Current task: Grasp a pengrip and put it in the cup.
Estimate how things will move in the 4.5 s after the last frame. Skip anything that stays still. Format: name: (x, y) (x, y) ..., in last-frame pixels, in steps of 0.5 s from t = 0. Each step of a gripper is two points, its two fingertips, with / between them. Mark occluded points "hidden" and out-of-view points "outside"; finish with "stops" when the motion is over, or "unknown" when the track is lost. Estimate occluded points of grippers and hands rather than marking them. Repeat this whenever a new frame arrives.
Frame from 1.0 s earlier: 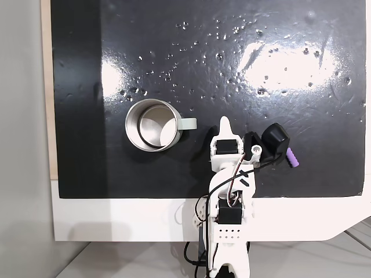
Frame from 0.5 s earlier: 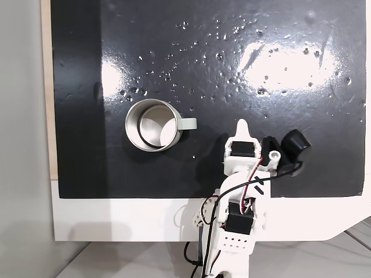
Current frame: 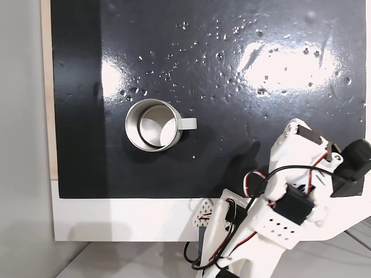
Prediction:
purple pen grip: hidden (292, 158) (292, 158) (292, 158) (292, 158) (290, 160) (284, 158) (273, 136) hidden hidden
gripper: (293, 122)/(294, 122) (312, 139)/(320, 133) (298, 146)/(312, 135) (284, 158)/(296, 148) (288, 164)/(300, 154) (286, 161)/(290, 157) (283, 157)/(283, 157) (263, 130)/(263, 129) (197, 123)/(197, 122) (154, 120)/(154, 119)

